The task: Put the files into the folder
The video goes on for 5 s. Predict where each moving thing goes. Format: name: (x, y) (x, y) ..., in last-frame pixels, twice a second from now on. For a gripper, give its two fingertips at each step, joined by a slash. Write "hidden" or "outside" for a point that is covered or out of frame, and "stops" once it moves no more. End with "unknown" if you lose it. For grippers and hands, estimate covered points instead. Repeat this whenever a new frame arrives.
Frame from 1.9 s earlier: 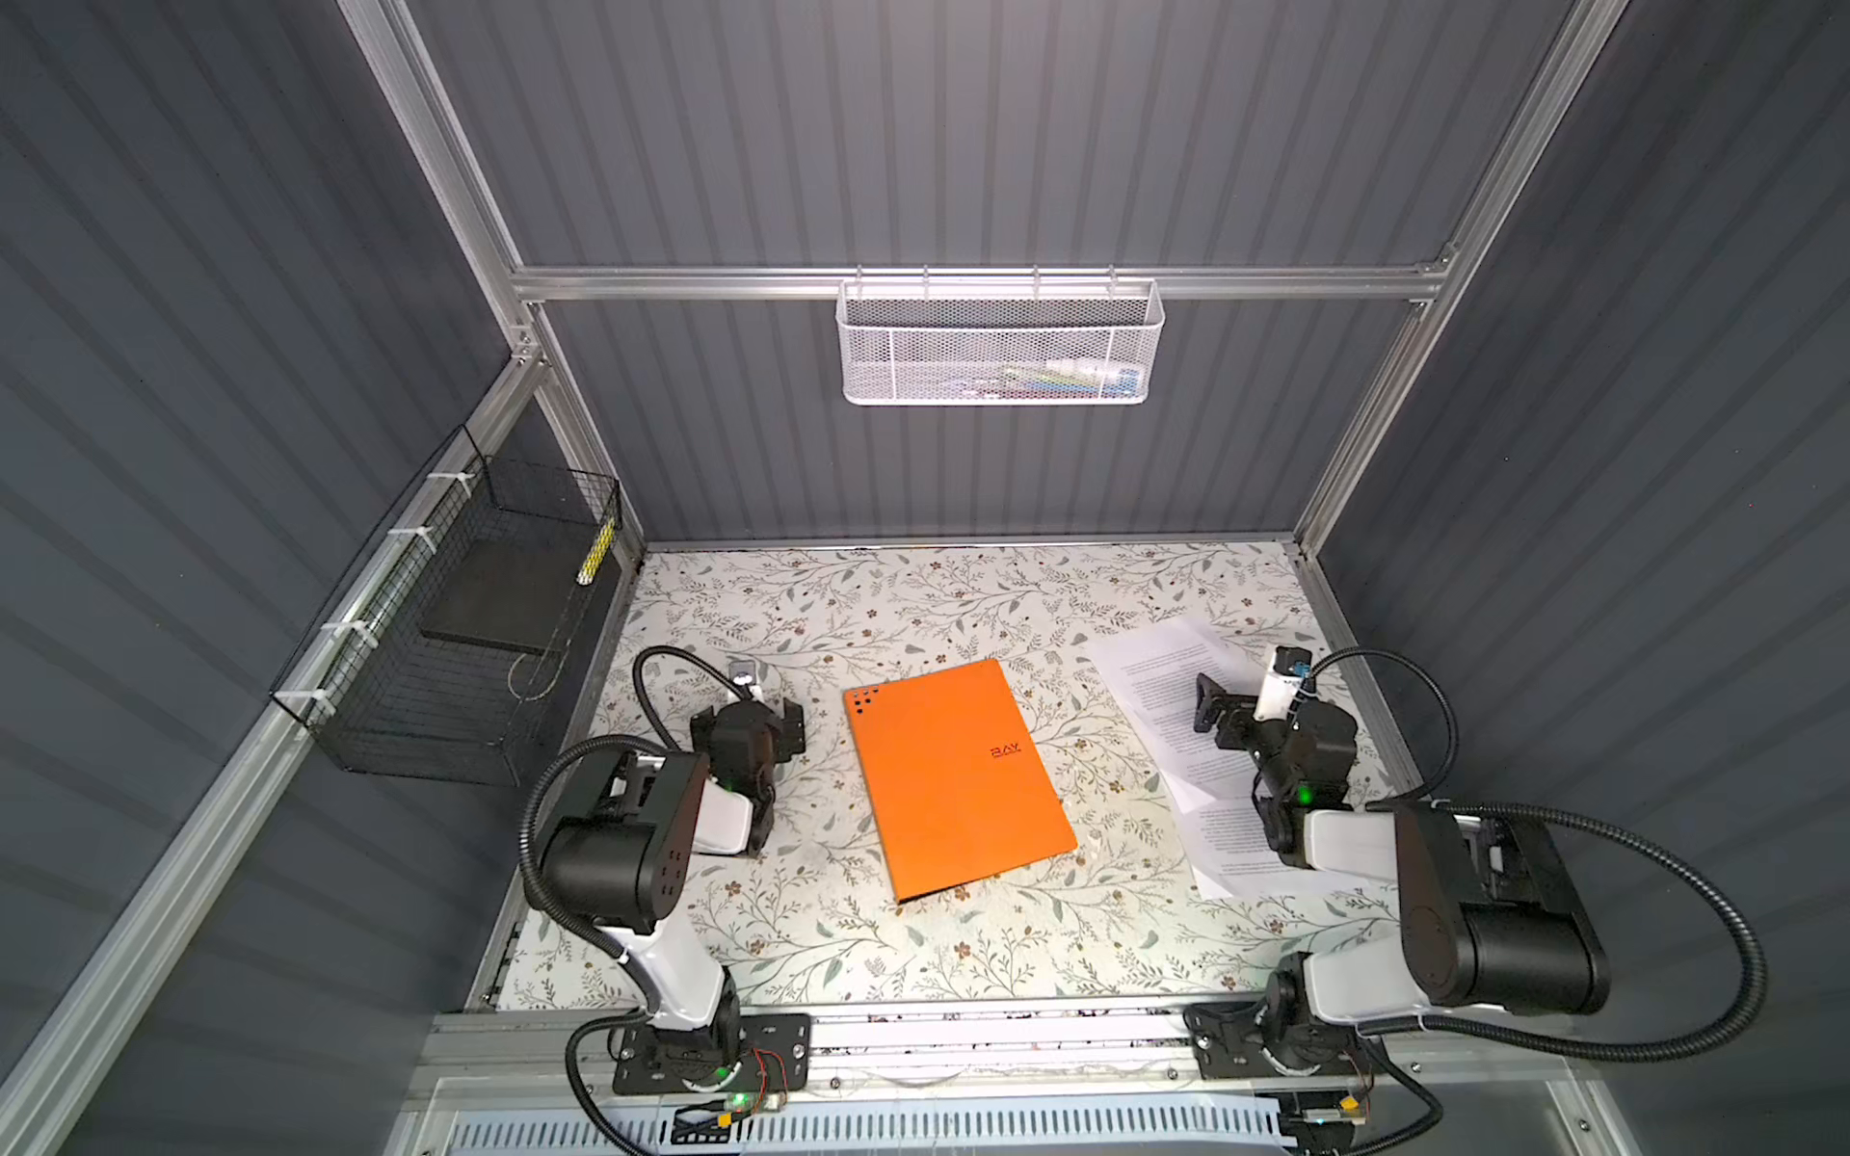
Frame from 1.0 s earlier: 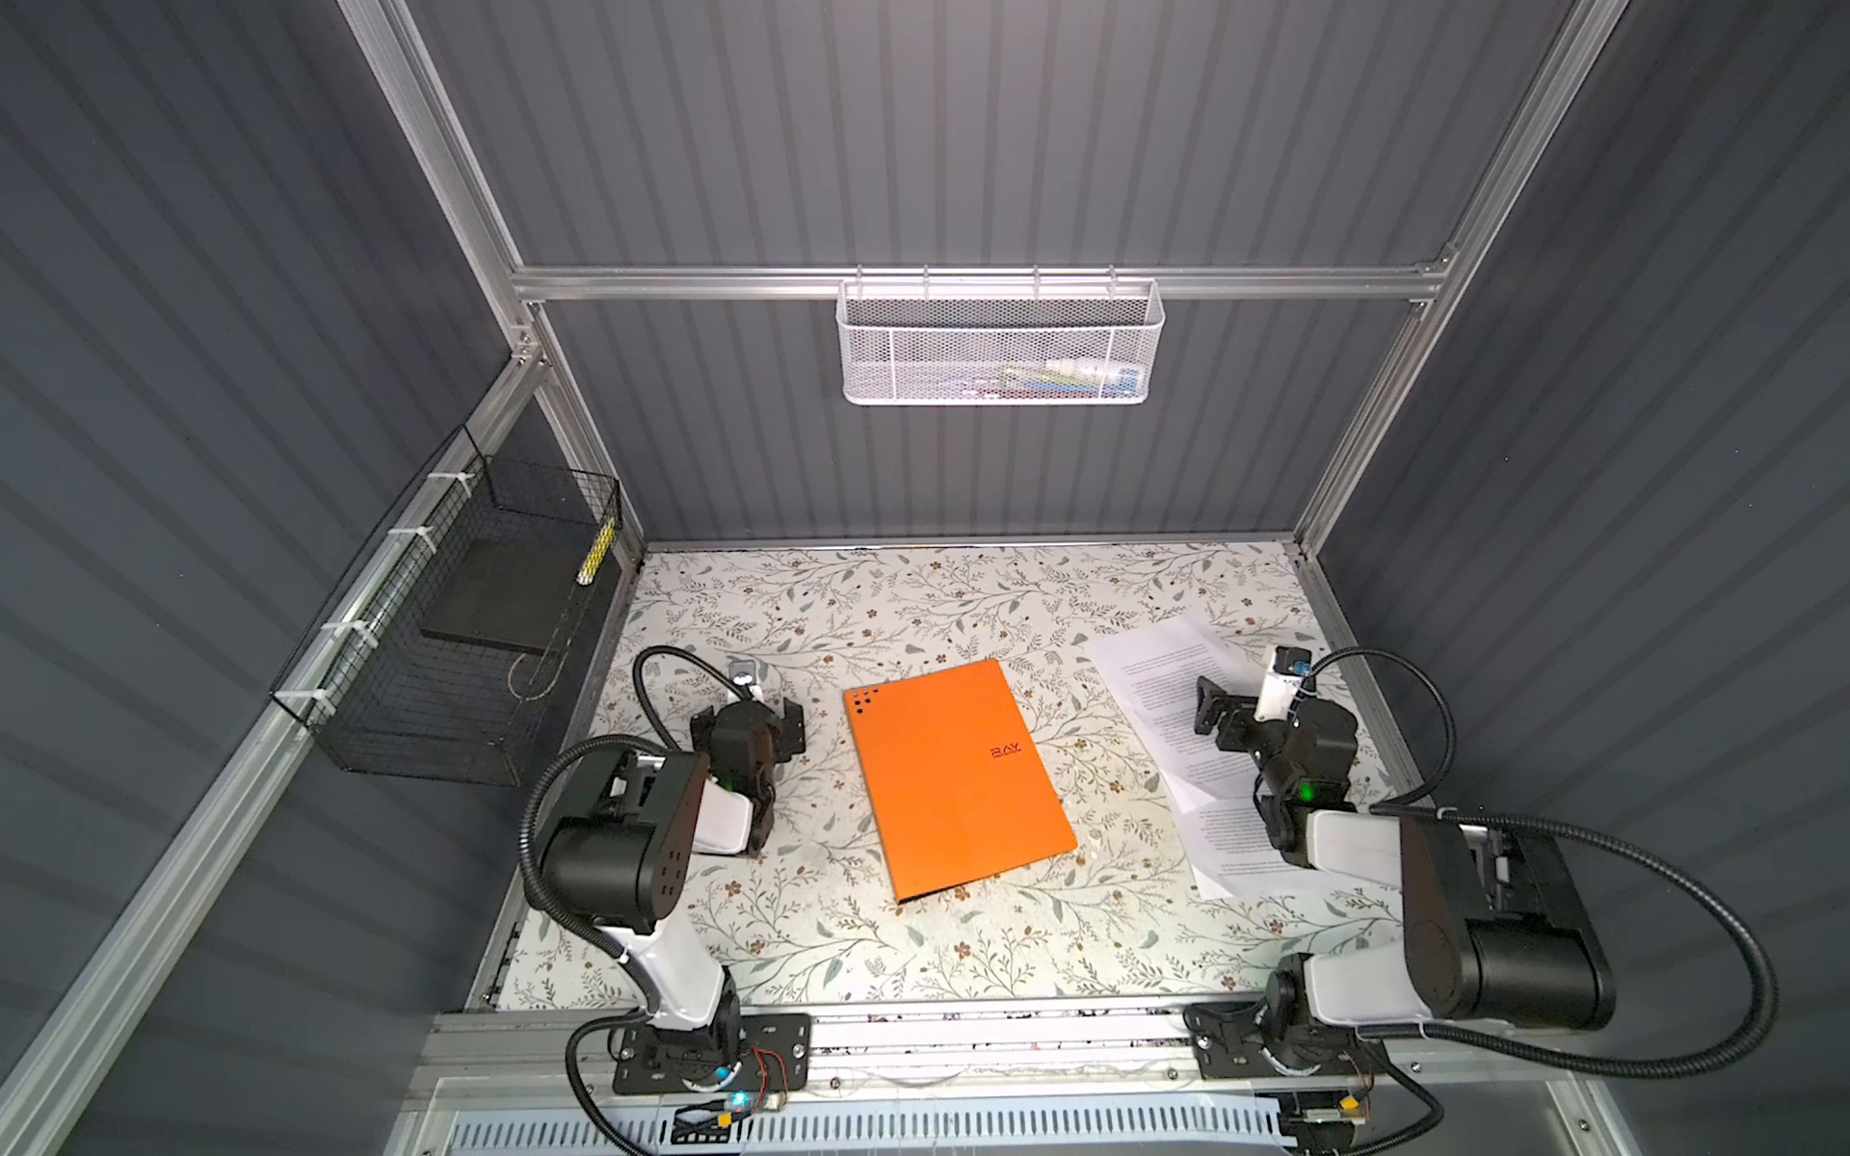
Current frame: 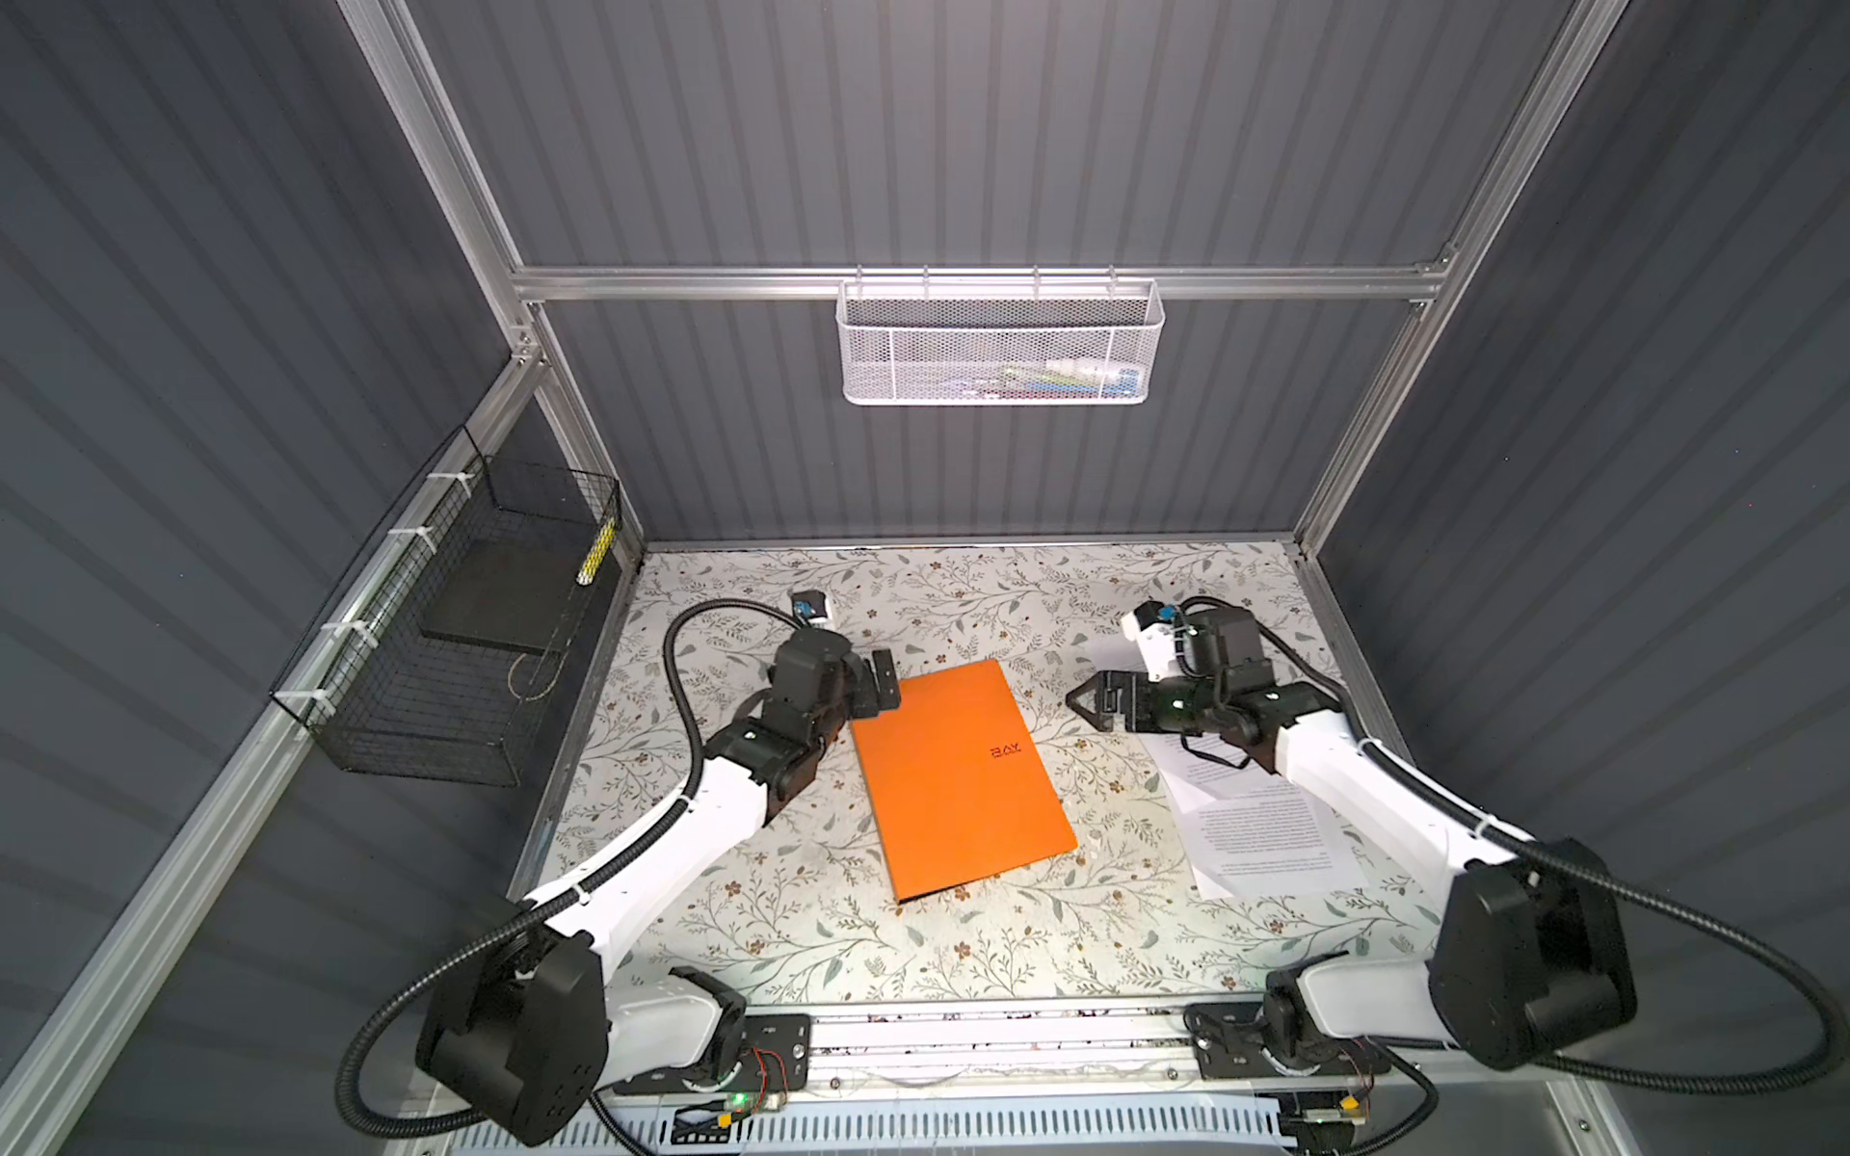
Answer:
orange folder with black interior: (954, 777) (954, 777) (952, 777) (943, 778) (936, 780) (937, 780) (942, 778) (953, 765) (966, 754) (982, 769) (991, 777)
robot's left gripper: (815, 664)/(885, 654) (835, 768)/(903, 755) (852, 782)/(917, 768) (892, 778)/(955, 769) (842, 757)/(911, 739) (828, 814)/(894, 793) (861, 798)/(924, 779) (873, 782)/(934, 766) (892, 786)/(952, 771) stops
robot's right gripper: (1070, 699)/(1120, 702) (1012, 758)/(1062, 760) (999, 754)/(1046, 757) (988, 755)/(1029, 766) (982, 731)/(1017, 745) (997, 745)/(1044, 756) (982, 752)/(1027, 762) (991, 739)/(1033, 756) (990, 712)/(1031, 727) (1024, 760)/(1082, 767) (1023, 763)/(1082, 765)

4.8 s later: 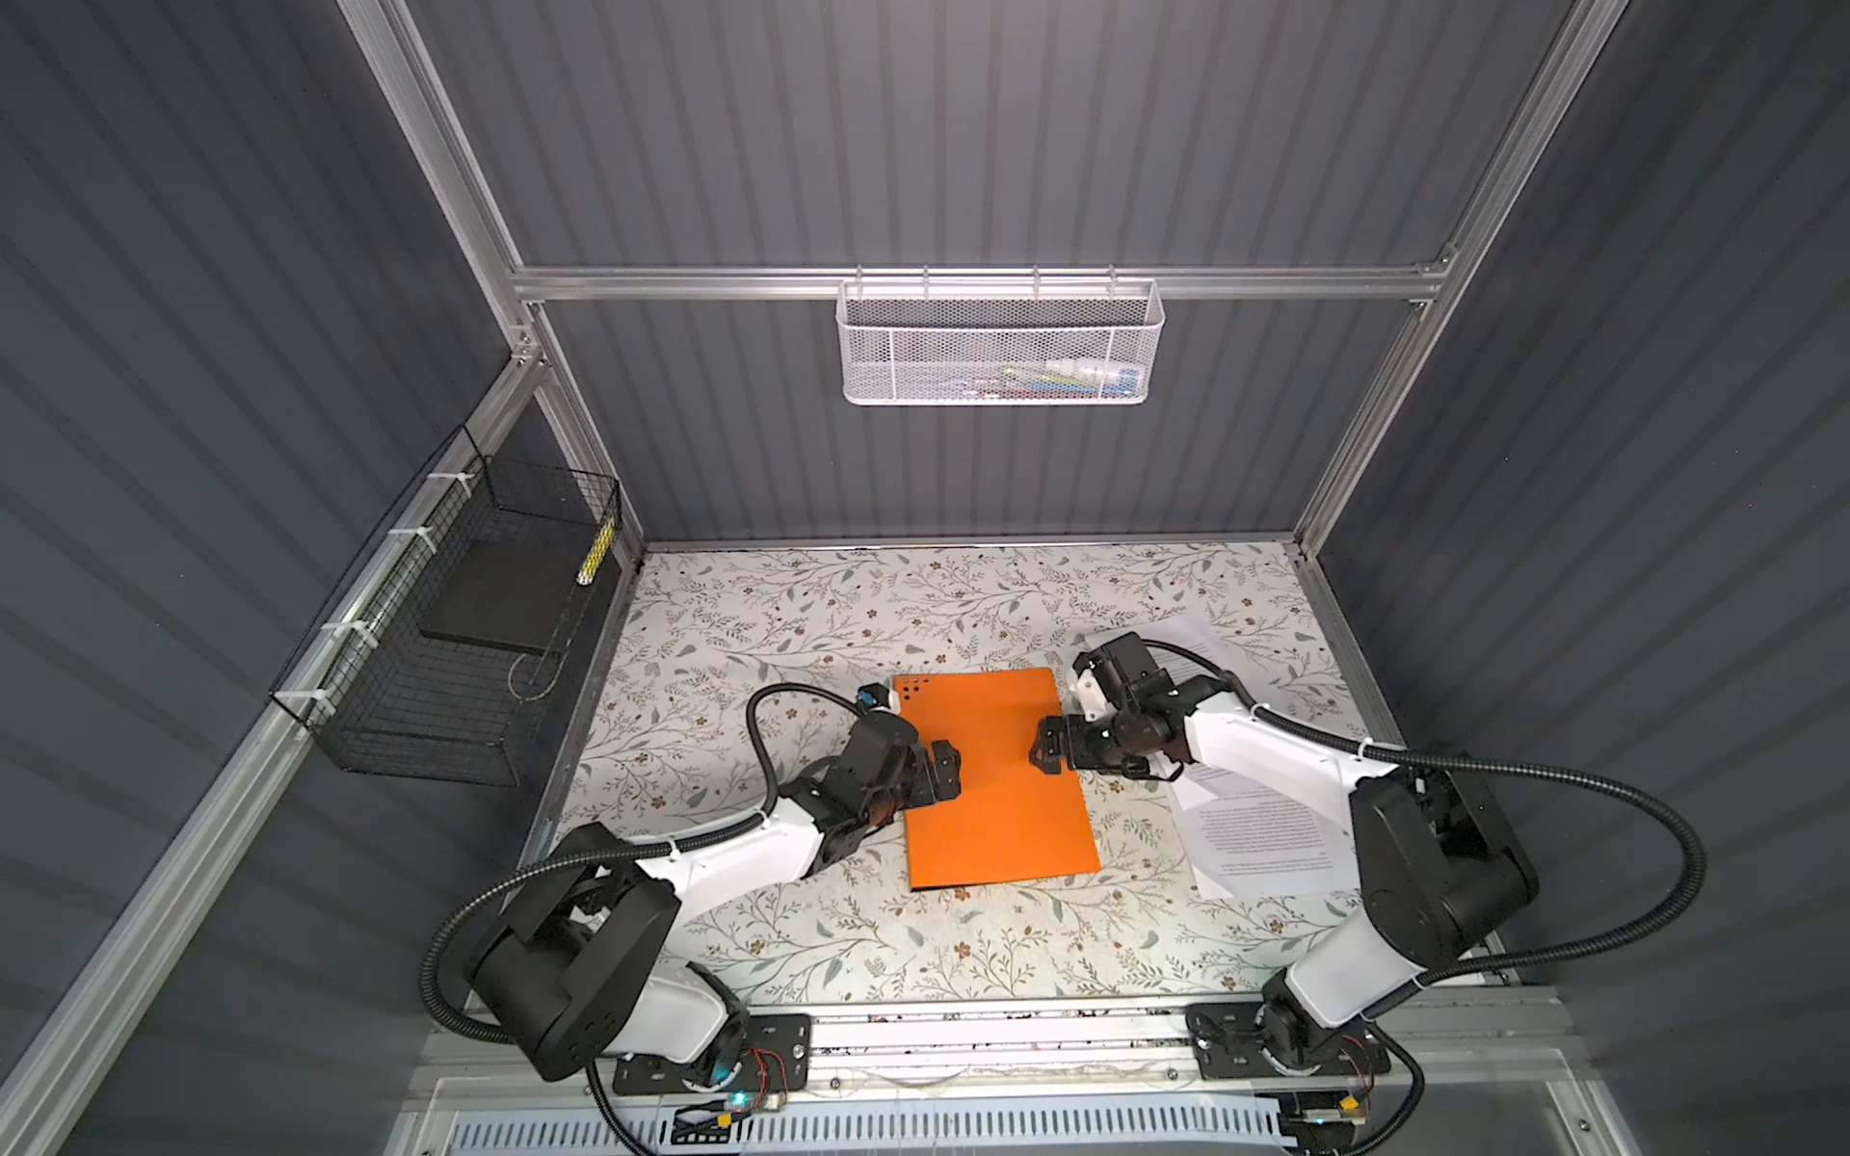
orange folder with black interior: (991, 777) (991, 777) (991, 775) (991, 767) (988, 760) (945, 772) (899, 789) stops
robot's left gripper: (896, 769)/(958, 757) (894, 786)/(956, 774) (907, 779)/(968, 768) (904, 780)/(966, 769) (896, 743)/(954, 728) (698, 700)/(771, 656) (639, 658)/(734, 624) (767, 767)/(839, 747) (787, 806)/(846, 774) (795, 795)/(850, 761) (796, 791)/(850, 757)
robot's right gripper: (1032, 758)/(1093, 760) (1015, 754)/(1073, 758) (1014, 750)/(1070, 758) (1013, 727)/(1068, 736) (942, 697)/(983, 701) (841, 704)/(876, 704) (847, 745)/(888, 729) (929, 764)/(931, 763) (928, 783)/(930, 783) (921, 806)/(923, 806) (920, 809)/(922, 809)

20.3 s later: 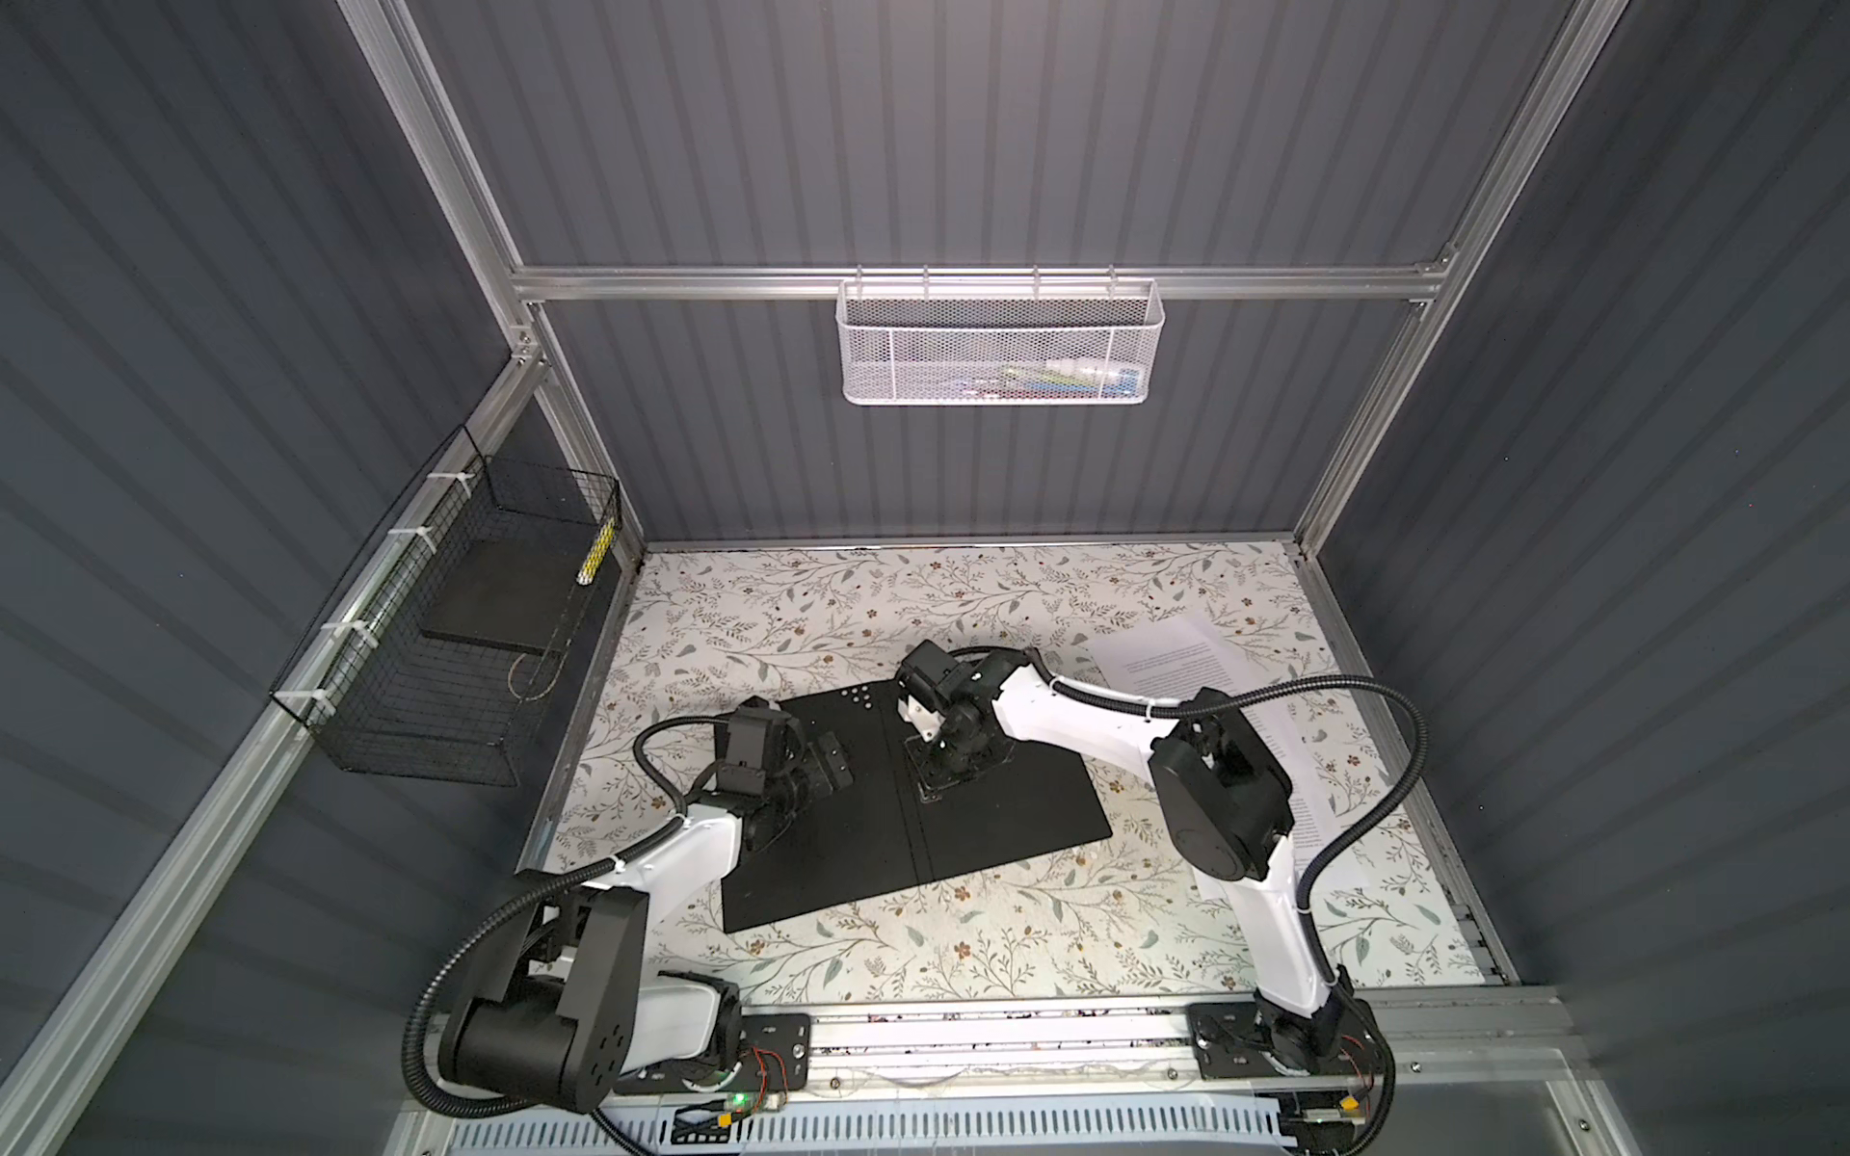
robot's right gripper: (924, 790)/(932, 787) (921, 794)/(928, 791) (922, 793)/(927, 791) (924, 791)/(926, 790) (926, 792)/(928, 791) (927, 793)/(929, 792) (933, 789)/(935, 789) (945, 774)/(947, 773) (950, 773)/(952, 772) (952, 773)/(953, 772) (965, 761)/(967, 760)

